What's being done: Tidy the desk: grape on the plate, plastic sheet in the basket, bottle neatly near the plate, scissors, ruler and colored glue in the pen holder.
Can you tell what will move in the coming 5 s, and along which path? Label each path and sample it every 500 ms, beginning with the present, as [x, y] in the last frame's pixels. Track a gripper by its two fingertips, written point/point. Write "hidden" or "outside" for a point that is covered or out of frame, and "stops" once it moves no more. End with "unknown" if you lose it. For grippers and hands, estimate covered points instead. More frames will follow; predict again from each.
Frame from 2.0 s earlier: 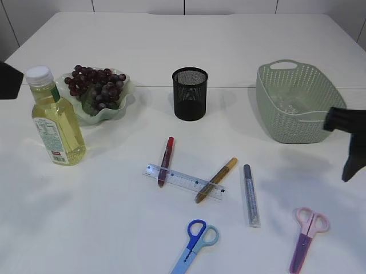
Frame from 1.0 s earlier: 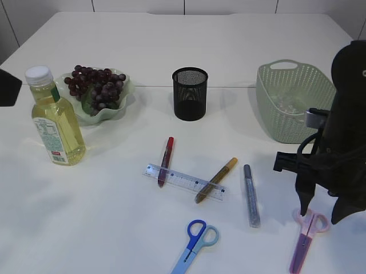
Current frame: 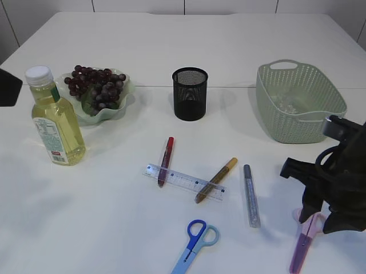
robot's left gripper: outside/[10, 91] outside/[10, 93] outside/[10, 93] outside/[18, 97] [1, 91]/[25, 101] stops
robot's right gripper: [301, 218]/[323, 228] [299, 219]/[321, 230] [297, 240]/[321, 253] [303, 242]/[327, 254] [296, 241]/[319, 254] [297, 236]/[319, 247] [297, 235]/[319, 246] [297, 240]/[320, 251] [296, 240]/[318, 251] [296, 247]/[319, 258] [297, 250]/[320, 261]

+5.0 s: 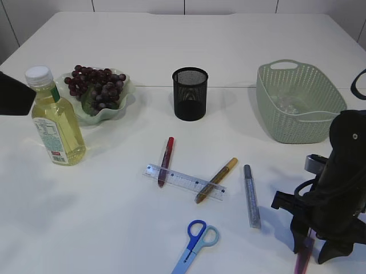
pink scissors: [309, 240] [311, 240] [312, 241] [313, 241] [316, 242] [319, 243] [320, 243] [313, 231] [304, 210] [285, 169] [261, 122]
robot's left gripper: [1, 91]/[24, 101] [2, 91]/[24, 101] [2, 91]/[24, 101] [2, 91]/[24, 101] [2, 91]/[24, 101] [2, 91]/[24, 101] [2, 91]/[24, 101] [2, 91]/[24, 101] [2, 90]/[25, 100] [7, 71]/[31, 79] [9, 61]/[33, 68]
robot's right gripper: [297, 250]/[320, 260] [302, 249]/[325, 258] [303, 250]/[321, 256] [307, 250]/[322, 254] [312, 250]/[324, 252] [315, 252]/[327, 252] [320, 257]/[331, 256] [307, 231]/[318, 230] [303, 224]/[313, 222] [287, 164]/[296, 162] [271, 125]/[281, 123]

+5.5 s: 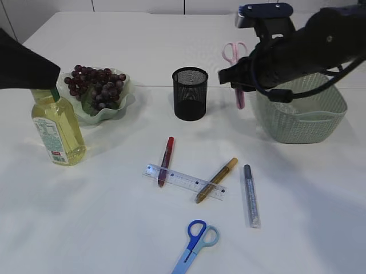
pink scissors: [237, 73] [218, 52] [200, 31] [195, 42] [194, 51] [194, 70] [194, 88] stops
robot's left gripper: [26, 71]/[51, 78] [27, 61]/[52, 68] [31, 59]/[56, 67] [29, 59]/[55, 67] [33, 62]/[59, 71] [33, 62]/[59, 71] [33, 62]/[59, 71] [34, 62]/[59, 71] [40, 64]/[63, 70] [50, 62]/[72, 71] [105, 131]/[130, 141]
robot's right gripper: [237, 83]/[245, 82] [212, 49]/[220, 48] [198, 39]/[205, 38] [194, 48]/[201, 47] [194, 56]/[201, 55] [191, 63]/[198, 62] [187, 68]/[204, 65] [198, 58]/[215, 58] [188, 45]/[207, 48] [237, 62]/[259, 63] [316, 157]/[341, 154]

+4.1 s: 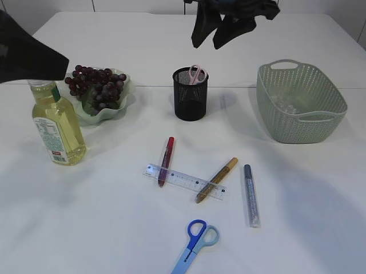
robot's left gripper: [41, 64]/[63, 70] [60, 72]/[82, 82] [109, 159]/[135, 171] [149, 229]/[176, 245] [167, 250]/[193, 264] [184, 246]/[209, 259] [176, 254]/[200, 268] [180, 245]/[203, 259] [179, 245]/[202, 259] [178, 246]/[201, 260] [181, 250]/[204, 265]
robot's right gripper: [195, 41]/[214, 43] [253, 83]/[275, 83] [332, 177]/[356, 172] [351, 185]/outside stops

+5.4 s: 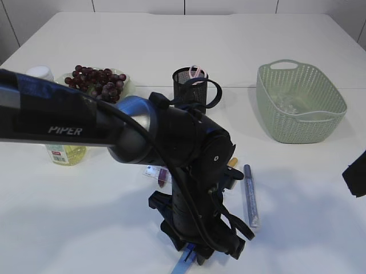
blue scissors: [194, 246] [194, 246] [195, 246] [196, 245] [193, 231] [188, 182] [182, 134] [182, 78] [190, 30] [195, 27] [195, 29]
robot's left gripper: [184, 252]/[202, 264] [189, 254]/[199, 260] [189, 254]/[198, 260] [191, 252]/[199, 257] [190, 241]/[198, 247] [184, 191]/[193, 196] [182, 137]/[191, 139] [182, 76]/[191, 77] [189, 23]/[198, 23] [199, 22]/[206, 23] [198, 32]/[205, 33]
robot's right gripper: [352, 186]/outside [352, 186]/outside [352, 186]/outside [352, 186]/outside [352, 186]/outside [352, 186]/outside [352, 186]/outside [352, 186]/outside [357, 184]/outside [361, 183]/outside [365, 180]/outside

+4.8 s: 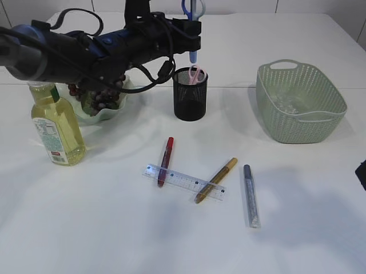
blue scissors: [193, 26] [198, 31] [188, 42] [185, 47] [184, 51] [183, 55] [189, 79] [193, 90] stops
robot's left gripper: [195, 27]/[202, 28] [201, 33]/[207, 34] [187, 41]/[193, 42] [187, 46]/[193, 47] [187, 46]/[193, 47] [184, 54]/[191, 54] [183, 56]/[192, 58] [182, 56]/[193, 58] [160, 42]/[173, 43] [172, 83]/[183, 83] [157, 106]/[173, 108]
robot's right gripper: [364, 182]/outside outside outside outside outside outside [364, 168]/outside [364, 167]/outside [358, 158]/outside [356, 152]/outside [358, 170]/outside

